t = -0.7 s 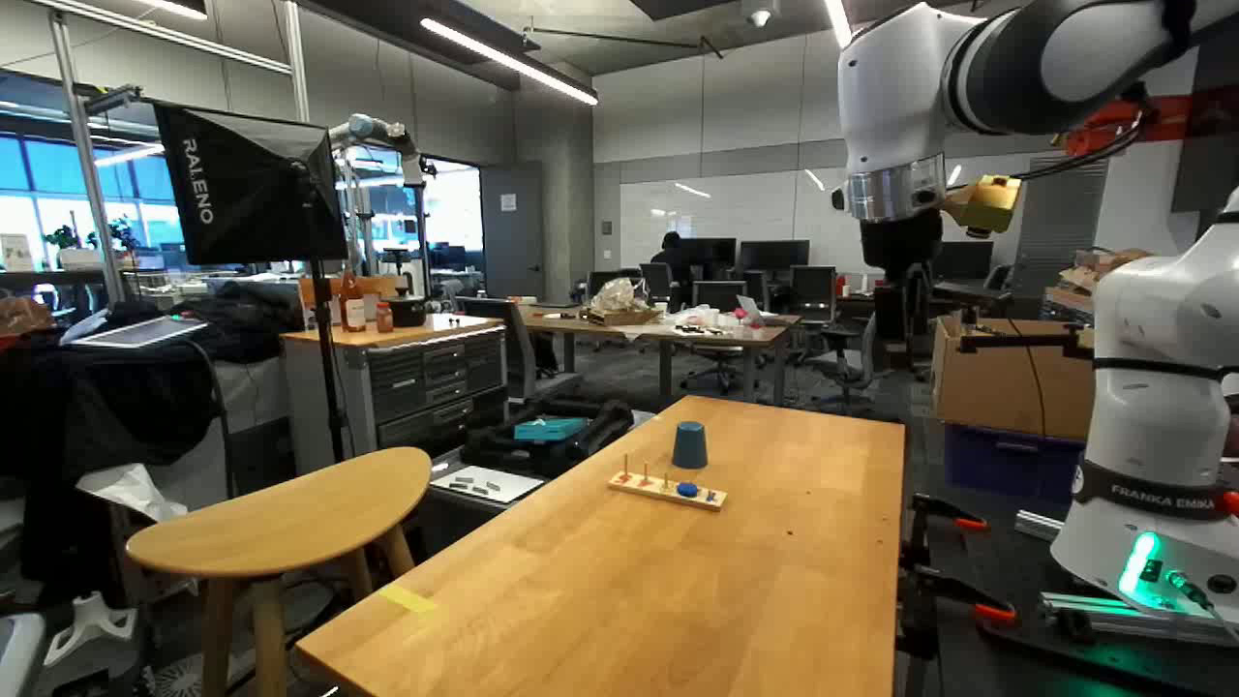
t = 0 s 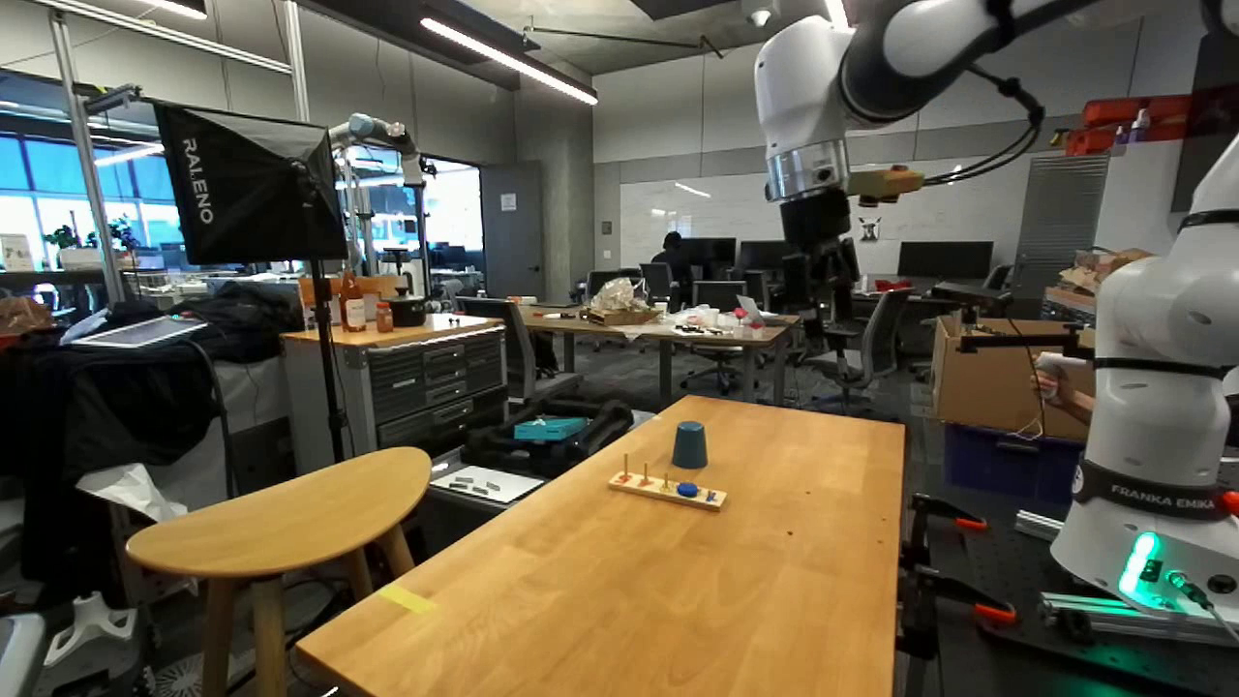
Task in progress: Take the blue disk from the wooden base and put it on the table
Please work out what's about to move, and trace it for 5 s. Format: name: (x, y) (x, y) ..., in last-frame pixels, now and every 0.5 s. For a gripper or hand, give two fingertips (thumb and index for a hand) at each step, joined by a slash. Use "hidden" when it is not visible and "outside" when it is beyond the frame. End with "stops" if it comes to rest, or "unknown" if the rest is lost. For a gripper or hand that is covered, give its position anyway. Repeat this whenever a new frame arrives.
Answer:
human hand: (1047, 378)/(1032, 383) (1049, 366)/(1035, 372) (1049, 359)/(1036, 365) (1036, 378)/(1021, 387) (1021, 387)/(1004, 396) (1006, 394)/(987, 402) (996, 400)/(977, 408) (990, 405)/(971, 413) (999, 397)/(982, 407) (1018, 371)/(1001, 382) (1018, 384)/(1001, 394)
gripper: (848, 320)/(821, 339) (763, 324)/(726, 334) (754, 339)/(717, 351) (728, 377)/(692, 387) (726, 420)/(690, 430) (721, 448)/(684, 457) (713, 463)/(674, 472) (707, 474)/(668, 483) (697, 487)/(676, 493) (685, 472)/(666, 476) (687, 430)/(669, 432)

